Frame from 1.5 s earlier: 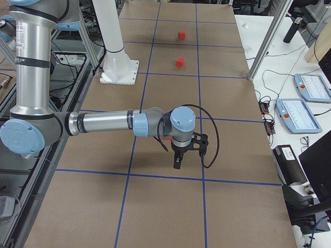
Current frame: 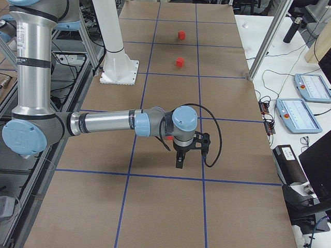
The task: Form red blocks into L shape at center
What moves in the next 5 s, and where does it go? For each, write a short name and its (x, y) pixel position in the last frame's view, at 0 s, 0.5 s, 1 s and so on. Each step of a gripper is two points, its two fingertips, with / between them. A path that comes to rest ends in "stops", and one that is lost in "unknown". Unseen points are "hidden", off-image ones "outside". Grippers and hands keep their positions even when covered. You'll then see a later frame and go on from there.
red block: (180, 62) (180, 62) (180, 62) (180, 62) (180, 62) (180, 62) (180, 62) (181, 61) (182, 60) (183, 61) (187, 66)
robot's left gripper: outside/(194, 1) (200, 11)/(198, 15) (193, 28)/(195, 32) (182, 44)/(182, 50) (180, 51)/(177, 58) (182, 58)/(179, 64) (182, 59)/(179, 65) (181, 60)/(179, 65) (178, 58)/(177, 61) (185, 61)/(183, 65) (190, 68)/(190, 72)

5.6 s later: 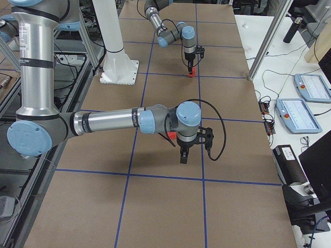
red block: (171, 134) (171, 134) (171, 134) (171, 134) (171, 134) (171, 134) (171, 134) (171, 134) (171, 135) (174, 125) (178, 113)
robot's left gripper: (192, 70)/(191, 74) (192, 71)/(191, 75) (192, 71)/(191, 75) (194, 67)/(193, 74) (203, 55)/(203, 61) (206, 45)/(206, 52) stops
robot's right gripper: (185, 142)/(184, 160) (185, 142)/(184, 160) (185, 142)/(184, 160) (190, 137)/(189, 155) (193, 129)/(194, 146) (183, 125)/(187, 139) (175, 121)/(180, 134) (170, 123)/(175, 135) (167, 128)/(172, 140) (166, 130)/(170, 141) (169, 123)/(171, 130)

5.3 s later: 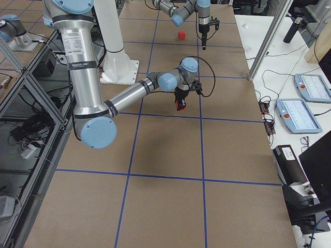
red block: (180, 105) (177, 86) (175, 72) (175, 71) (176, 70) (178, 70) (180, 71) (182, 72) (183, 72) stops
robot's left gripper: (205, 43)/(204, 49) (207, 28)/(205, 34) (208, 23)/(205, 29) stops
robot's right gripper: (176, 102)/(178, 108) (174, 77)/(174, 82) (170, 68)/(170, 73) (172, 66)/(171, 71) (174, 68)/(173, 72) (175, 68)/(174, 72) (178, 69)/(178, 73) (180, 70)/(179, 75) stops

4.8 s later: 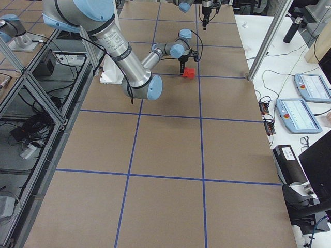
robot's left gripper: (207, 24)/(204, 30) (207, 24)/(205, 30) (207, 24)/(205, 30) (207, 24)/(205, 30) (207, 24)/(205, 30) (207, 24)/(205, 30) (207, 24)/(205, 30) (207, 24)/(205, 30) (207, 24)/(205, 30) (199, 21)/(197, 27) (190, 19)/(191, 24)
robot's right gripper: (182, 71)/(181, 75) (182, 70)/(182, 74) (182, 70)/(182, 75) (182, 70)/(182, 75) (182, 71)/(182, 75) (183, 71)/(182, 75) (183, 71)/(183, 75) (184, 69)/(183, 76) (186, 65)/(186, 73) (193, 58)/(192, 67) (198, 61)/(197, 70)

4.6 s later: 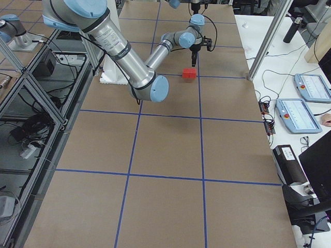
red block: hidden (182, 35) (182, 35) (182, 35) (182, 35) (182, 35) (181, 35) (181, 36) (180, 36) (185, 38) (193, 42)
robot's left gripper: (196, 20)/(194, 26) (188, 21)/(190, 26) (184, 28)/(187, 33) (182, 30)/(186, 35) (182, 30)/(185, 35) (182, 31)/(185, 36) (181, 31)/(185, 36) (181, 32)/(184, 37) (181, 34)/(183, 38) (183, 35)/(186, 38) (192, 40)/(196, 43)
robot's right gripper: (194, 58)/(194, 66) (199, 63)/(198, 72) (200, 68)/(200, 76) (201, 71)/(200, 79) (201, 72)/(200, 81) (200, 74)/(199, 83) (199, 75)/(199, 83) (199, 76)/(199, 84) (199, 76)/(199, 84) (199, 77)/(199, 85) (203, 83)/(204, 92)

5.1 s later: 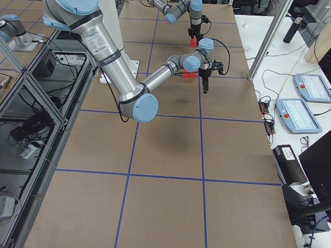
red block: (194, 42) (198, 51) (199, 59) (197, 63) (196, 64) (195, 65) (194, 66) (193, 66) stops
robot's left gripper: (193, 42)/(197, 44) (199, 52)/(205, 54) (195, 58)/(201, 59) (195, 63)/(201, 64) (193, 65)/(200, 66) (192, 65)/(198, 66) (190, 65)/(196, 66) stops
robot's right gripper: (204, 84)/(205, 93) (208, 93)/(211, 103) (210, 101)/(213, 112) (210, 105)/(214, 117) stops

